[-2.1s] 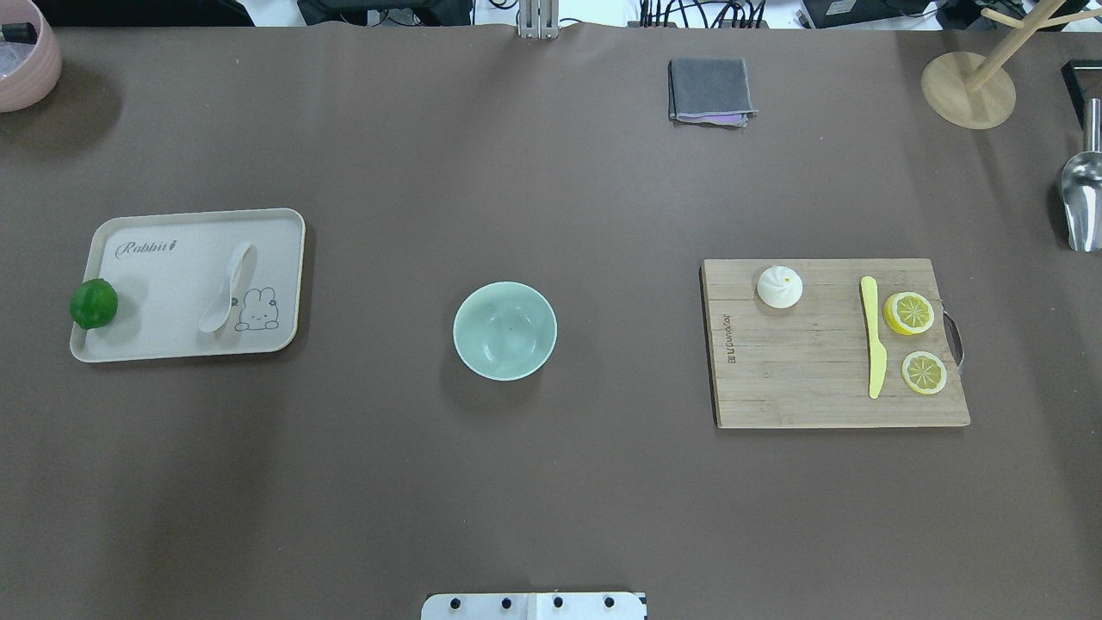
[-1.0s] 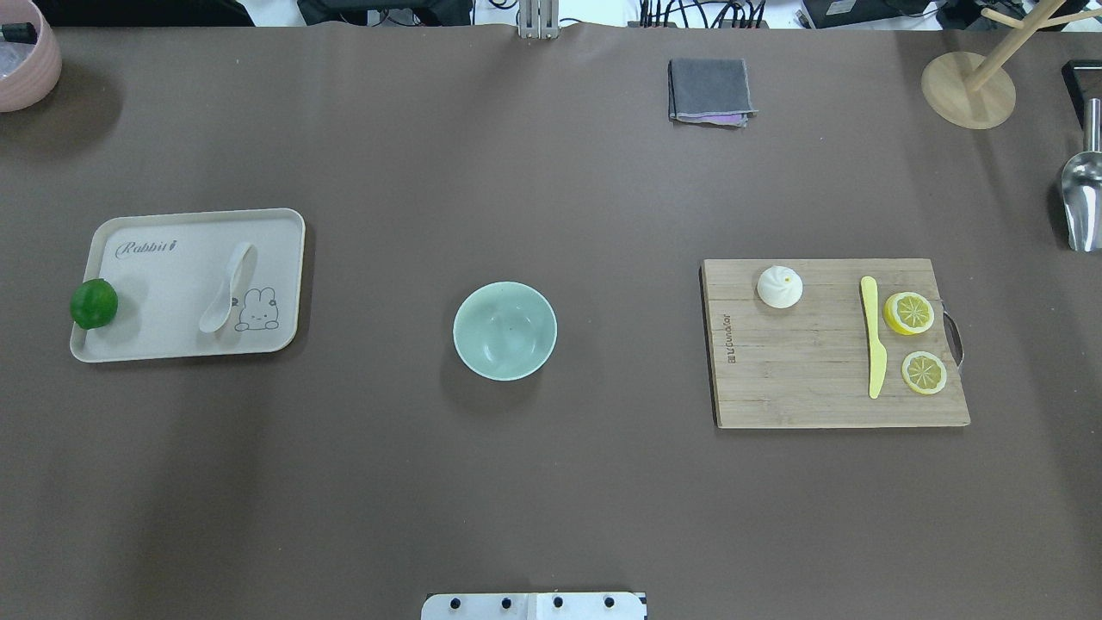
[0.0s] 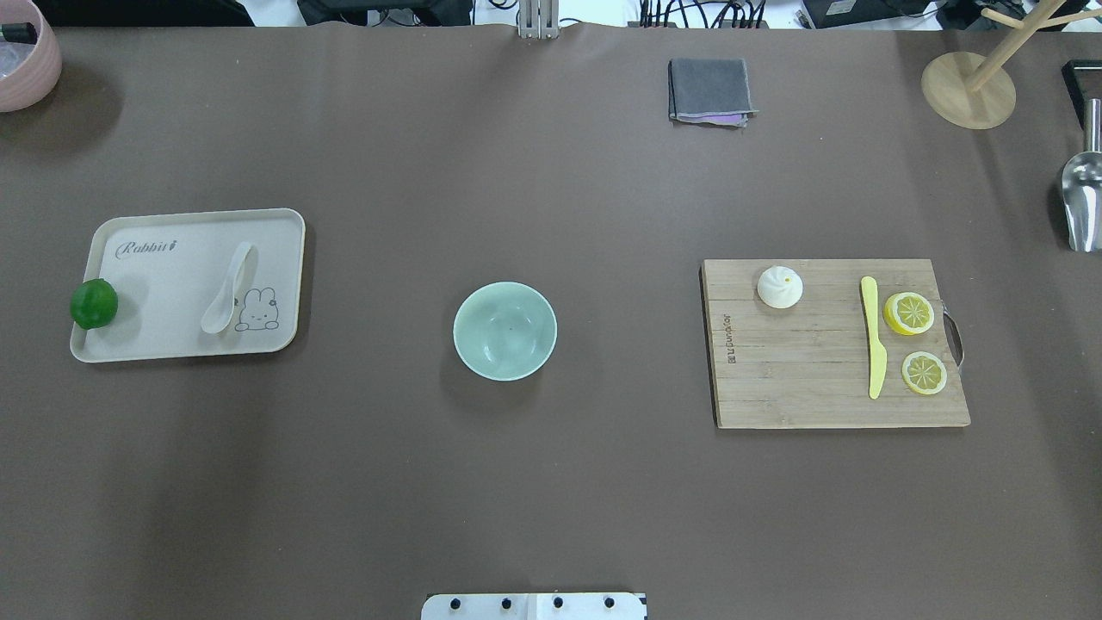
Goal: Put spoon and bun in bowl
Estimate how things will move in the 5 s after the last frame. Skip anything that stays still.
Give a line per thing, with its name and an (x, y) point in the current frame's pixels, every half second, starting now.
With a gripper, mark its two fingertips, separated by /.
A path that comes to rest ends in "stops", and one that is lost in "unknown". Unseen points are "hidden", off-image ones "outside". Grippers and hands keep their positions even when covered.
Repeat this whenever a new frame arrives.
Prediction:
white ceramic spoon: (227, 291) (227, 291) (227, 291) (227, 291) (227, 291) (262, 268) (359, 268) (439, 290) (522, 315) (507, 317) (508, 317)
robot's left gripper: outside (8, 212)/(59, 220) (148, 235)/(201, 247) (206, 260)/(244, 272) (224, 274)/(245, 280) (264, 256)/(274, 259) (413, 261)/(423, 262) (532, 310)/(543, 311) (524, 296)/(535, 298) (498, 295)/(531, 302) (483, 282)/(543, 295)
robot's right gripper: outside outside (989, 252)/(1046, 240) (891, 263)/(947, 250) (857, 273)/(907, 259) (850, 272)/(884, 262) (804, 273)/(837, 264) (784, 274)/(822, 266) (782, 269)/(832, 259) (781, 272)/(836, 260) (769, 279)/(817, 267)

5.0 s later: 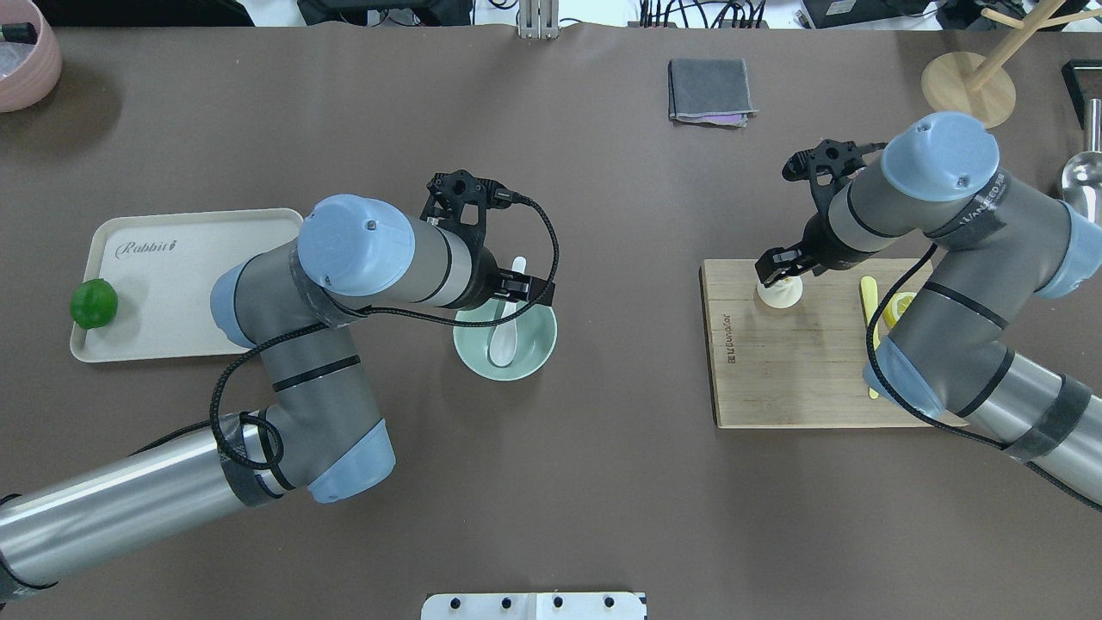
white steamed bun: (780, 286) (726, 280) (673, 275) (617, 275) (553, 307) (488, 338) (479, 343) (492, 325) stops
robot's left gripper: (483, 282)/(543, 295) (469, 252)/(530, 263) (356, 191)/(415, 195) (127, 145)/(174, 154) (78, 149)/(123, 159) (75, 150)/(121, 160) (67, 147)/(115, 158) outside/(32, 149) outside outside outside
robot's right gripper: (769, 279)/(817, 267) (771, 288)/(802, 280) (756, 273)/(764, 272) (610, 269)/(619, 269) (508, 289)/(515, 290) (503, 296)/(543, 298) (680, 274)/(749, 272) (879, 251)/(945, 237) (1085, 236)/outside outside outside

